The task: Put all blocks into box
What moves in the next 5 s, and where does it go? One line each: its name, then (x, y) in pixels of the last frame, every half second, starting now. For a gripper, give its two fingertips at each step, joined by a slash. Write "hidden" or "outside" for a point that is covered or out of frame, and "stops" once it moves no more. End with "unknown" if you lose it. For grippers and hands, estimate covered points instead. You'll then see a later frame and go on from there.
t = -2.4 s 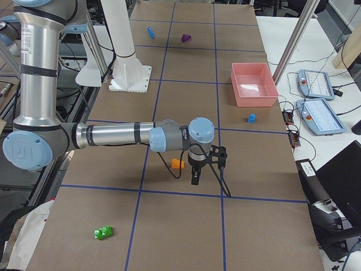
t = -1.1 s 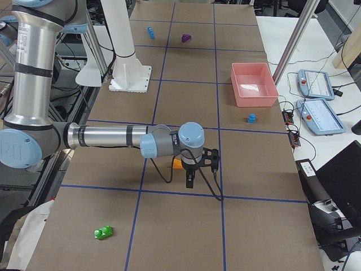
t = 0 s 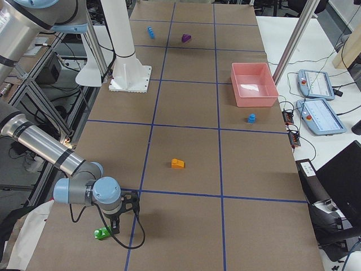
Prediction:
green block: (104, 233) (104, 233) (111, 230) (122, 224) (179, 180) (220, 134) (234, 97) (243, 85) (248, 81) (246, 88) (245, 92)
robot's left gripper: outside outside outside outside/(199, 0) (199, 6)/(196, 9) (196, 15)/(190, 19) (184, 25)/(176, 28) (173, 26)/(164, 29) (168, 30)/(158, 31) (160, 31)/(151, 32) (157, 31)/(148, 32)
robot's right gripper: (116, 208)/(117, 228) (103, 222)/(103, 242) (102, 227)/(102, 239) (121, 220)/(121, 228) (182, 181)/(182, 189) (221, 129)/(220, 135) (235, 90)/(233, 95) (246, 78)/(244, 81) (250, 80)/(248, 83) (249, 80)/(247, 84) (251, 76)/(245, 85)

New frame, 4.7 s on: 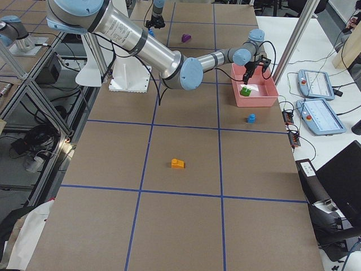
long blue block: (151, 33) (151, 31) (152, 29) (160, 29) (186, 34) (212, 39) (229, 45) (239, 54) (249, 62) (251, 73) (249, 86)
robot's left gripper: (158, 30)/(149, 31) (156, 33)/(147, 34) (153, 32)/(150, 33) (157, 29)/(154, 29) (183, 38)/(180, 40) (215, 37)/(213, 39) (237, 49)/(237, 51) (251, 54)/(252, 56) (255, 55)/(256, 58) (254, 52)/(256, 58) (239, 38)/(239, 45)
robot's right gripper: (249, 78)/(246, 85) (251, 75)/(245, 84) (252, 74)/(246, 83) (258, 75)/(252, 85) (260, 90)/(255, 102) (247, 119)/(244, 133) (216, 139)/(215, 155) (195, 147)/(194, 162) (184, 153)/(183, 168) (181, 157)/(180, 171) (178, 161)/(177, 166)

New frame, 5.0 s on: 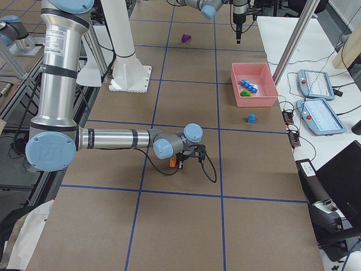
orange block: (176, 163) (197, 140) (219, 118) (242, 96) (259, 80) (259, 85) (258, 89) hidden hidden hidden hidden
robot's left gripper: (239, 37)/(238, 45) (214, 24)/(207, 31) (201, 20)/(193, 25) (189, 20)/(186, 26) (185, 21)/(186, 27) (187, 26)/(191, 31) (188, 29)/(194, 34) (184, 34)/(191, 39) (183, 35)/(188, 40) (183, 37)/(187, 40) (185, 39)/(188, 41)
robot's right gripper: (178, 161)/(177, 166) (191, 146)/(190, 152) (229, 107)/(228, 112) (253, 83)/(252, 87) (260, 79)/(259, 83) (258, 78)/(257, 84) (259, 73)/(257, 83) (266, 82)/(264, 93) (266, 99)/(264, 110) (265, 108)/(263, 119) (266, 116)/(265, 127)

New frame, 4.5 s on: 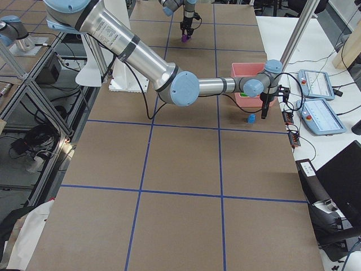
purple block: (186, 38) (192, 39) (200, 40) (214, 40) (231, 44) (245, 49) (254, 55) (249, 70) (247, 78) stops
small blue block: (252, 118) (252, 118) (252, 118) (252, 118) (252, 118) (254, 116) (261, 109) (263, 93) (262, 86) (257, 89) (252, 93)
robot's left gripper: (183, 36)/(187, 40) (185, 39)/(187, 41) (197, 40)/(200, 42) (211, 41)/(214, 43) (226, 45)/(229, 46) (244, 49)/(247, 50) (251, 56)/(255, 57) (249, 60)/(255, 63) (250, 47)/(257, 51) (244, 28)/(248, 32) (230, 9)/(230, 13)
robot's right gripper: (265, 108)/(263, 119) (266, 116)/(265, 127) (260, 116)/(259, 128) (251, 112)/(251, 124) (248, 114)/(249, 124) (251, 116)/(252, 120) (259, 109)/(260, 113) (267, 89)/(267, 93) (258, 81)/(258, 85) (253, 72)/(253, 79) (249, 76)/(248, 88)

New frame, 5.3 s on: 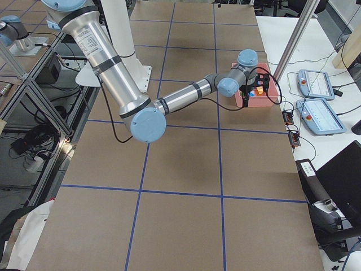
robot's left gripper: (221, 4)/(219, 9) outside/(208, 4) outside outside outside outside stops
robot's right gripper: (246, 92)/(245, 106) (226, 141)/(226, 158) (197, 171)/(199, 190) (196, 170)/(198, 190) (196, 169)/(198, 190) (196, 167)/(198, 187) (196, 165)/(198, 185) (198, 164)/(201, 184) (200, 166)/(204, 185) (204, 164)/(210, 183) (204, 164)/(210, 183)

